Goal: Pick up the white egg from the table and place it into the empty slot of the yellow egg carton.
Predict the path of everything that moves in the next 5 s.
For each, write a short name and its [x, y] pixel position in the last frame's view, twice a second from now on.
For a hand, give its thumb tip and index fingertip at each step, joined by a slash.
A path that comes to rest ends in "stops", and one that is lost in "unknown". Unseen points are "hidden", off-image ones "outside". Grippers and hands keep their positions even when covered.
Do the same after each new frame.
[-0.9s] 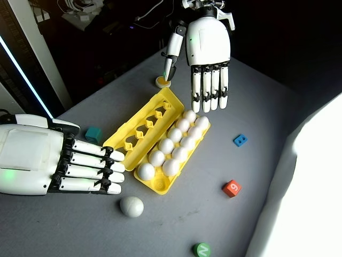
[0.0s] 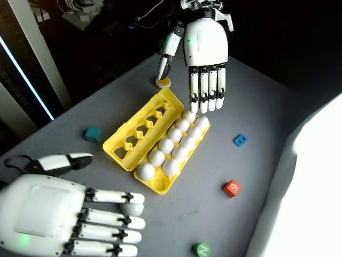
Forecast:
white egg: [131, 207] [131, 207] [131, 207] [131, 207] [135, 209] [134, 210] [139, 203] [146, 191] [154, 179] [154, 168] [157, 180]
left robot hand: [92, 157]/[144, 199] [110, 173]/[154, 207] [127, 188]/[165, 216] [126, 188]/[163, 217] [127, 197]/[150, 219] [125, 199]/[149, 219] [129, 193]/[153, 211] [136, 182]/[161, 199] [143, 170]/[169, 187] [143, 158]/[169, 176] [152, 169]/[172, 189]

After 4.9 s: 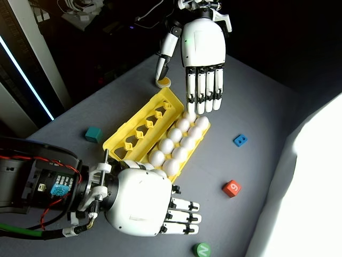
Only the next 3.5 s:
left robot hand: [152, 169]/[172, 190] [153, 170]/[174, 188] [155, 163]/[180, 187] [156, 160]/[186, 187] [147, 163]/[180, 197] [122, 167]/[158, 210] [92, 169]/[131, 221] [68, 171]/[109, 230]

